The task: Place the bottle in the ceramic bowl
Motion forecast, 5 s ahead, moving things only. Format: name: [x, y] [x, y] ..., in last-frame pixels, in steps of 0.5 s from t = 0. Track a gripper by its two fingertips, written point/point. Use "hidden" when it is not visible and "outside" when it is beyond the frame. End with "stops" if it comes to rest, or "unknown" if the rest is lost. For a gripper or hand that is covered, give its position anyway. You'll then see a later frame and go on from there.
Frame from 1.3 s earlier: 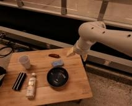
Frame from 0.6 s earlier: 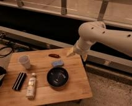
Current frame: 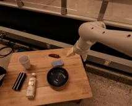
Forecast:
robot's right gripper: [68, 58]/[83, 60] [68, 58]/[83, 60] [68, 58]/[83, 60] [68, 58]/[83, 60] [62, 56]/[82, 59] [58, 56]/[78, 59] [56, 57]/[77, 59] [54, 57]/[75, 59] [52, 58]/[73, 59] [50, 59]/[71, 58] [49, 59]/[70, 58]

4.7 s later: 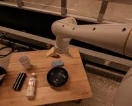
robot's right gripper: [50, 59]/[71, 58] [49, 58]/[70, 58] [37, 56]/[57, 56] [28, 56]/[49, 56] [25, 61]/[47, 60] [26, 63]/[48, 62] [25, 66]/[47, 65] [23, 69]/[46, 69] [23, 70]/[46, 70] [23, 71]/[46, 71] [23, 73]/[45, 72]

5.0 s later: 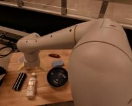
white labeled plastic bottle: [31, 87] [32, 87] [32, 87] [33, 87] [33, 87] [34, 87] [34, 88] [35, 88] [35, 88] stops
robot's right gripper: [23, 73]/[45, 72] [23, 74]/[45, 73] [23, 75]/[45, 74] [23, 77]/[45, 77] [23, 80]/[45, 79] [23, 83]/[44, 82] [23, 85]/[44, 84] [23, 86]/[44, 86] [26, 83]/[44, 83] [31, 83]/[42, 83] [35, 82]/[39, 83]

